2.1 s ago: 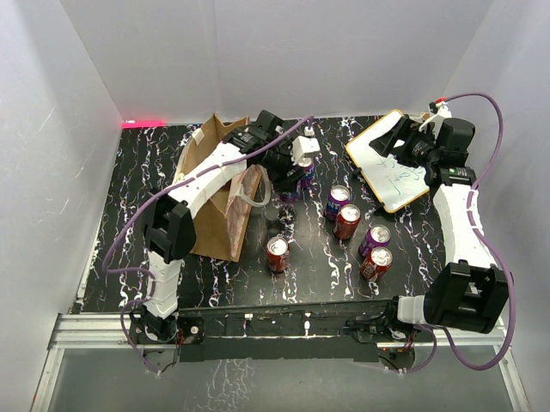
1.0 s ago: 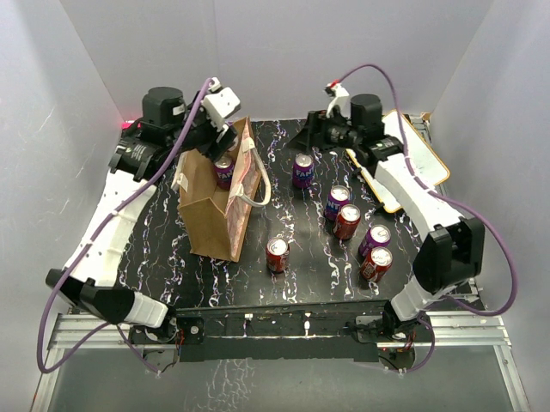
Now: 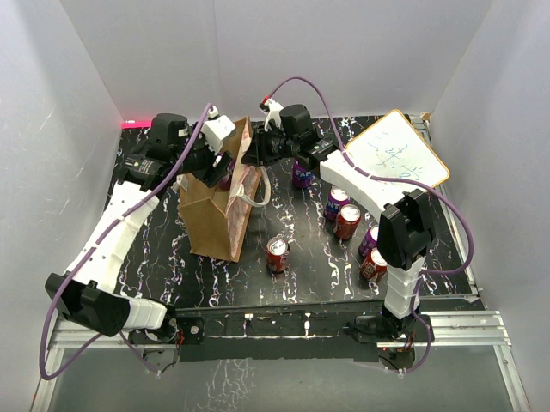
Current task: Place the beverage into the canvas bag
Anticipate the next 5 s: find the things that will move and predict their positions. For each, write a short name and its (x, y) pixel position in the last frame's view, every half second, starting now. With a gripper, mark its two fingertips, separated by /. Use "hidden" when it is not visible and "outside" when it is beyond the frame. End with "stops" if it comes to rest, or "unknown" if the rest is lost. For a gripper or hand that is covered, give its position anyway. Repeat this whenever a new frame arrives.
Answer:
purple Fanta can: (223, 170) (227, 165) (230, 163) (235, 162) (238, 165) stops
left gripper: (214, 184)/(231, 161) (220, 176)/(237, 154) (223, 173)/(239, 150) (229, 168)/(241, 146) (232, 169)/(243, 149) (234, 170)/(245, 152) (235, 171)/(246, 154) (236, 173)/(247, 157) (237, 173)/(248, 155) (238, 172)/(250, 152) (237, 169)/(250, 146)
right gripper: (243, 158)/(251, 164) (244, 158)/(250, 163) (245, 157)/(251, 163) (247, 153)/(257, 163) (257, 151)/(269, 161) (261, 152)/(274, 162) (262, 156)/(276, 165) stops

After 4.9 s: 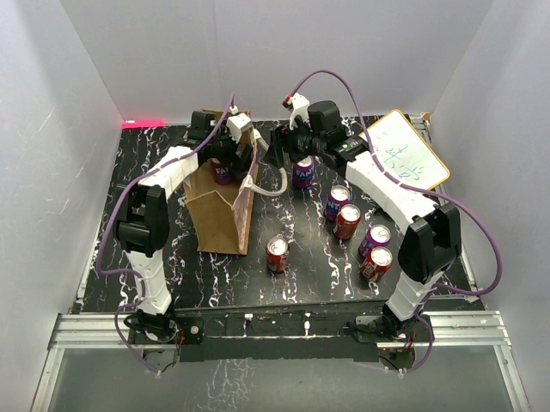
purple Fanta can: (302, 171) (302, 171) (302, 171) (302, 171) (302, 171) (302, 171) (302, 171) (303, 171) (303, 171) (306, 173) (315, 176)
left gripper: (239, 172)/(251, 149) (234, 160)/(247, 137) (227, 144)/(239, 119) (253, 151)/(268, 127) (281, 162)/(299, 140) (302, 168)/(321, 147) (300, 172)/(320, 154) (298, 176)/(319, 160) (300, 176)/(320, 159) (303, 177)/(323, 161) (312, 181)/(332, 165)
right gripper: (263, 158)/(278, 167) (265, 162)/(280, 171) (277, 154)/(291, 165) (310, 145)/(322, 157) (344, 142)/(356, 156) (379, 143)/(390, 159) stops

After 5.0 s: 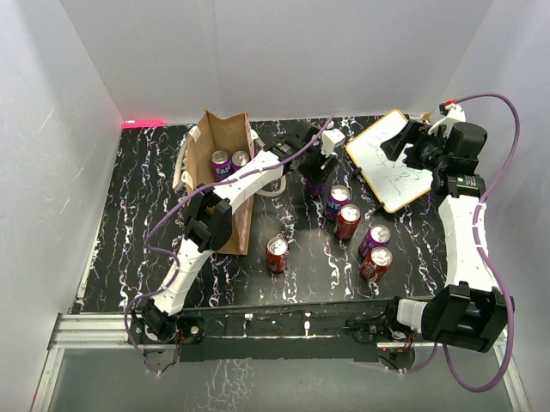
purple Fanta can: (315, 178) (323, 158) (320, 141) (272, 121) (222, 118) (214, 140) (218, 160) (221, 170) (222, 178) (222, 182) (223, 184)
left gripper: (312, 182)/(332, 167) (315, 167)/(336, 147) (309, 153)/(331, 131) (260, 134)/(278, 110) (210, 134)/(222, 106) (203, 151)/(215, 126) (209, 168)/(224, 146) (213, 174)/(230, 155) (214, 183)/(232, 167) (216, 187)/(234, 172) (216, 188)/(234, 173)
right gripper: (382, 145)/(393, 161) (381, 146)/(393, 161) (380, 143)/(392, 157) (349, 142)/(362, 156) (326, 146)/(339, 158) (319, 147)/(333, 158) (316, 147)/(330, 158) (313, 147)/(327, 157) (311, 144)/(325, 154) stops

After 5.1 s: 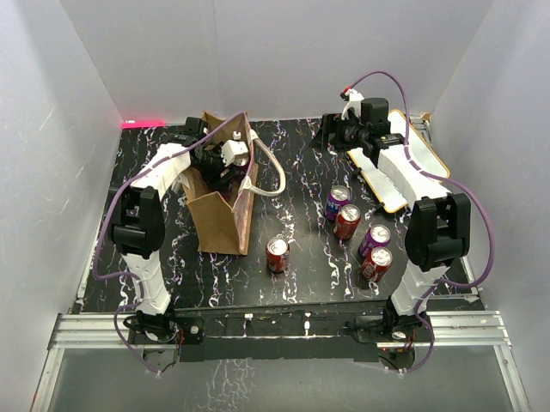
purple Fanta can: (337, 203) (337, 203) (337, 203) (337, 203) (337, 203) (337, 203) (337, 203) (337, 203) (336, 202) (336, 194) (336, 186)
left gripper: (217, 188)/(235, 173) (217, 188)/(235, 173) (215, 189)/(236, 173) (214, 190)/(236, 172) (217, 171)/(237, 149) (219, 159)/(238, 133) (222, 147)/(236, 122) (216, 137)/(231, 113) (215, 137)/(230, 113) (210, 135)/(224, 110) (205, 133)/(218, 107)
right gripper: (311, 143)/(324, 153) (311, 143)/(324, 153) (311, 143)/(324, 153) (311, 143)/(324, 153) (311, 143)/(324, 153) (316, 157)/(330, 165) (328, 181)/(342, 187) (330, 192)/(346, 201) (327, 194)/(345, 200) (328, 185)/(344, 192) (328, 176)/(342, 185)

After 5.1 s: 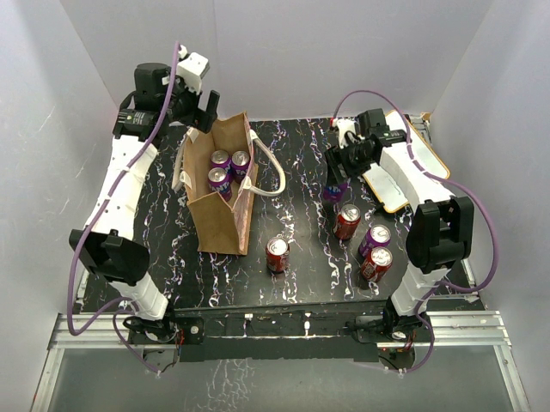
purple Fanta can: (336, 185) (327, 154) (300, 127) (264, 126) (231, 150) (229, 162) (235, 171) (241, 180) (240, 182) stops
left gripper: (205, 132)/(217, 106) (186, 144)/(189, 118) (186, 157)/(189, 131) (188, 162)/(188, 136) (189, 167)/(190, 142) (192, 172)/(192, 150) (195, 175)/(194, 158) (197, 178)/(196, 167) stops
right gripper: (328, 174)/(342, 184) (323, 146)/(334, 159) (298, 120)/(310, 135) (260, 119)/(274, 134) (226, 140)/(241, 154) (223, 153)/(238, 165) (227, 162)/(242, 174) (232, 170)/(247, 183) (232, 172)/(246, 185) stops

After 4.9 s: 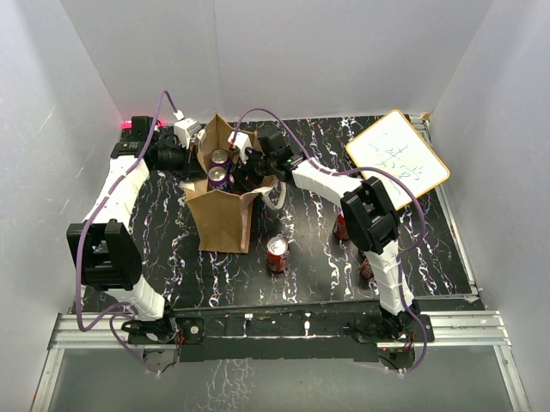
purple Fanta can: (239, 185) (238, 185) (234, 185) (235, 185) (235, 185) (235, 192) (234, 199) stops
left gripper: (200, 179)/(199, 167) (200, 179)/(199, 167) (199, 179)/(198, 167) (198, 177)/(197, 162) (197, 175)/(196, 158) (197, 171)/(196, 151) (198, 170)/(197, 151) (196, 168)/(195, 152) stops
right gripper: (232, 176)/(245, 189) (232, 175)/(245, 189) (230, 172)/(246, 188) (229, 155)/(245, 171) (227, 141)/(245, 156) (256, 132)/(272, 147) (263, 146)/(276, 156) (263, 150)/(274, 158) (262, 152)/(271, 158) (266, 148)/(275, 154) (273, 141)/(283, 148)

